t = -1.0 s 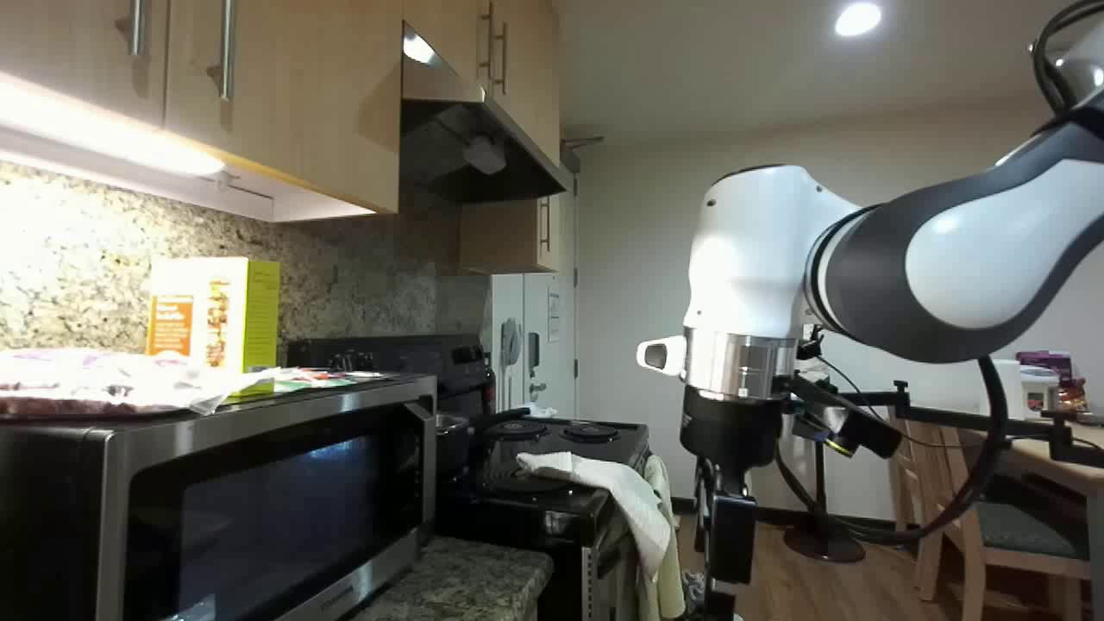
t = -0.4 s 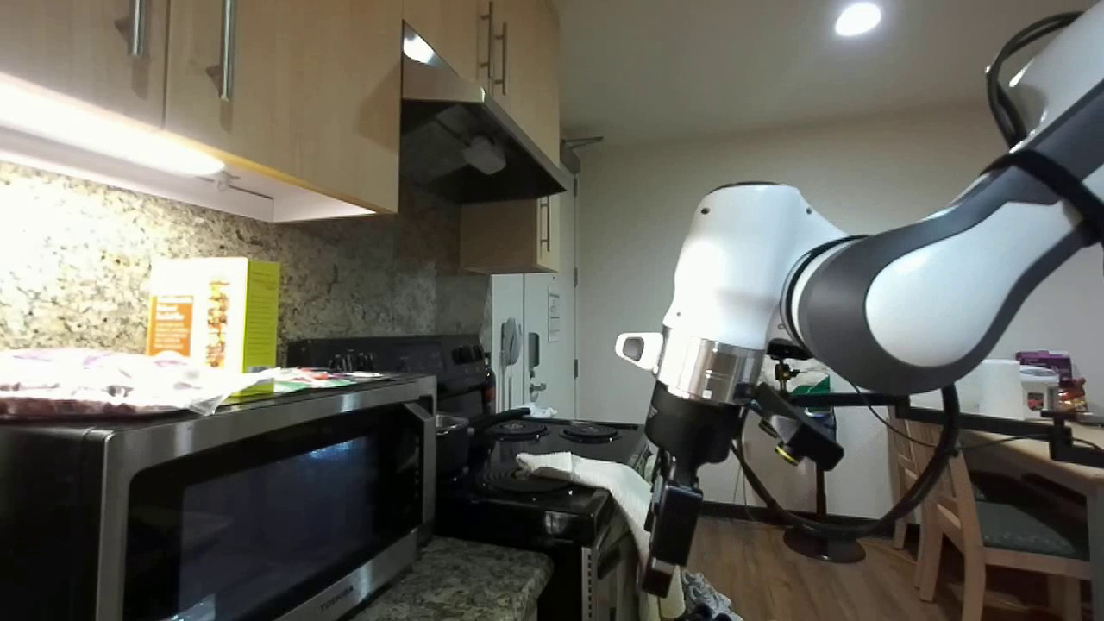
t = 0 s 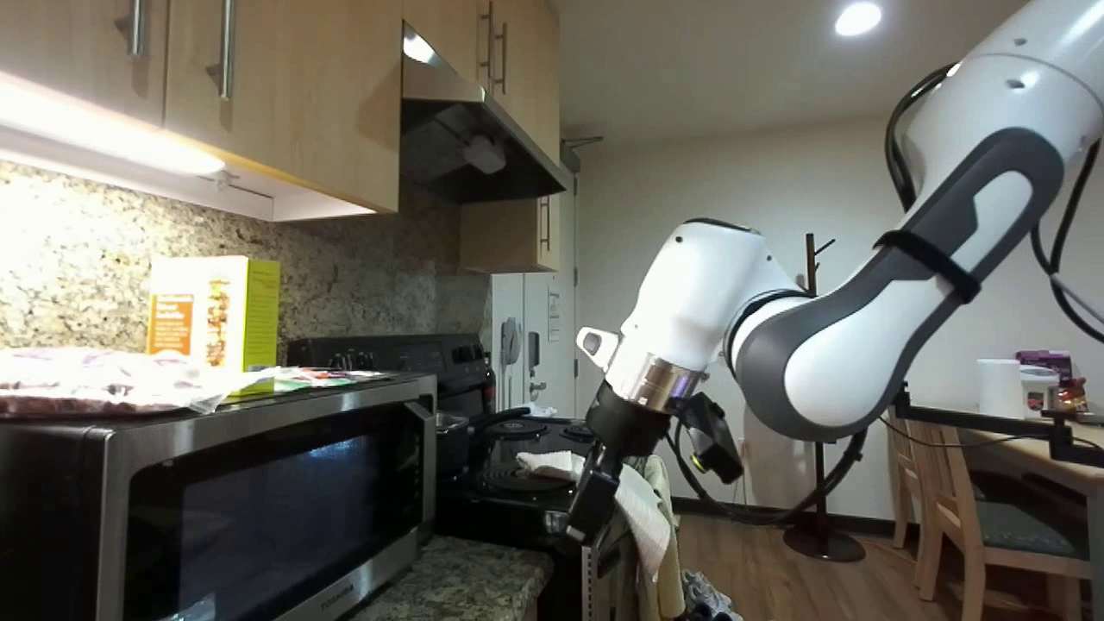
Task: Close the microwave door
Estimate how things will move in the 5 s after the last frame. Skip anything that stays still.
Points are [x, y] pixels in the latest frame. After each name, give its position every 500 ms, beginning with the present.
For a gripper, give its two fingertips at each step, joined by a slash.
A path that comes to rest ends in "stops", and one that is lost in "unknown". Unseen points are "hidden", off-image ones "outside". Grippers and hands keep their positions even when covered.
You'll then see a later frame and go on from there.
gripper: [582, 503]/[567, 551] [527, 472]/[503, 514] [529, 421]/[503, 458] [514, 437]/[481, 469] [508, 423]/[475, 453] [457, 410]/[417, 440] [428, 469]/[383, 508] [426, 477]/[379, 517] [419, 471]/[370, 512] [408, 441]/[360, 483] [410, 445]/[367, 486]

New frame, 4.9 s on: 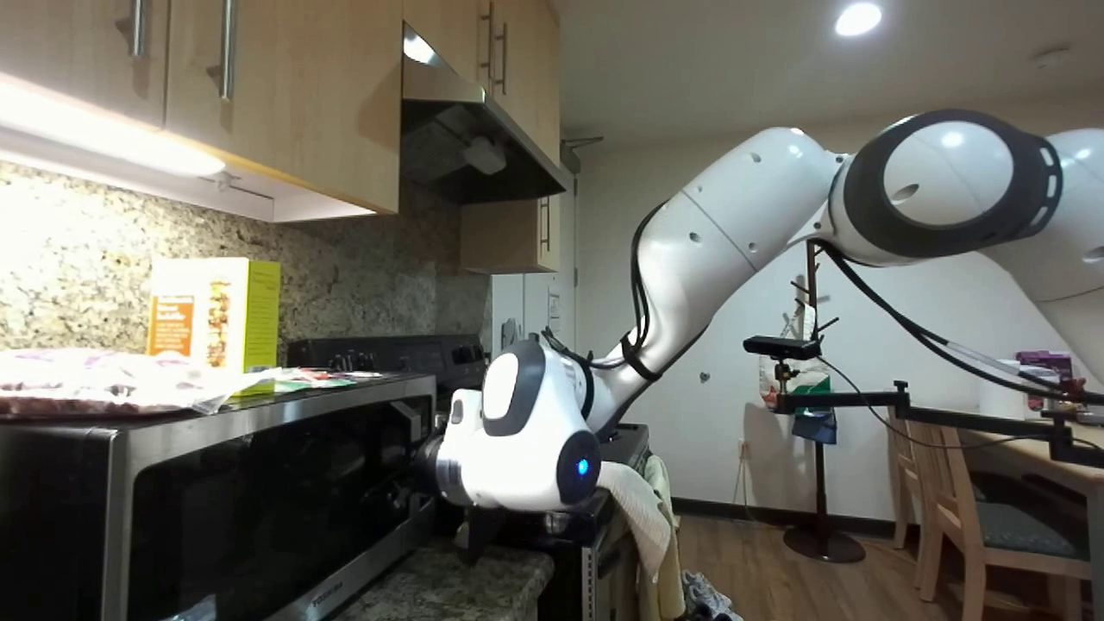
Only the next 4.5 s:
gripper: [409, 445]/[364, 487] [426, 430]/[392, 464] [428, 440]/[394, 476] [508, 446]/[488, 486] [499, 435]/[480, 479] [489, 522]/[468, 572] outside [533, 612]/outside [589, 514]/[571, 558] [617, 501]/[607, 558]

